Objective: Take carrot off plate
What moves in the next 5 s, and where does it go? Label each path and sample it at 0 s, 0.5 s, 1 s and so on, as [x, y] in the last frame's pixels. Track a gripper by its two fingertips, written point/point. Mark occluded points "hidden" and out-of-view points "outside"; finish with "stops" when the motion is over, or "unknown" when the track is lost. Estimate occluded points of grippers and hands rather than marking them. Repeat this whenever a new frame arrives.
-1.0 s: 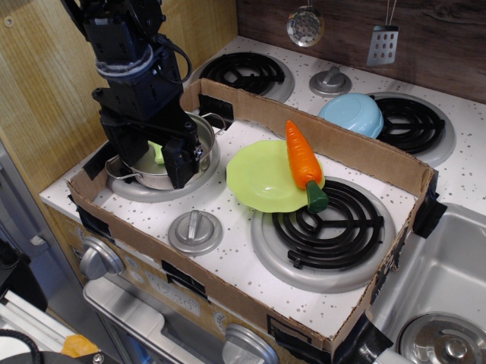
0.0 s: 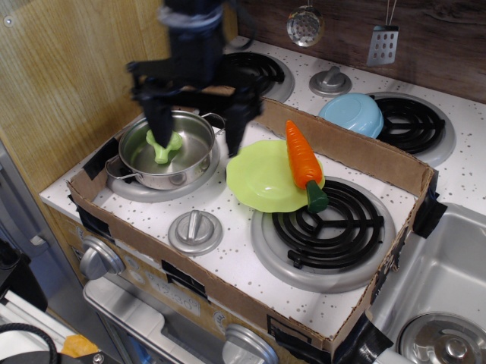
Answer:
orange toy carrot: [305, 165] [305, 165] [305, 165] [304, 166] [306, 168] [313, 168] [320, 158] [284, 178] [273, 229] [259, 263] [270, 281]
black robot gripper: [163, 146]/[234, 153] [235, 130]/[305, 136] [260, 140]/[323, 144] [268, 162]/[328, 164] [280, 169]/[330, 171] [293, 164]/[329, 163] [295, 157]/[331, 150] [254, 184]/[281, 167] [243, 234]/[269, 216] [230, 269]/[256, 249] [218, 263]/[259, 235]

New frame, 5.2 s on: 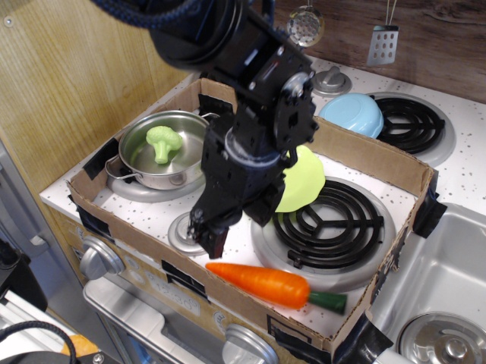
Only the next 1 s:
black robot gripper: [214, 257]/[263, 225] [222, 216]/[276, 192] [222, 203]/[277, 182]

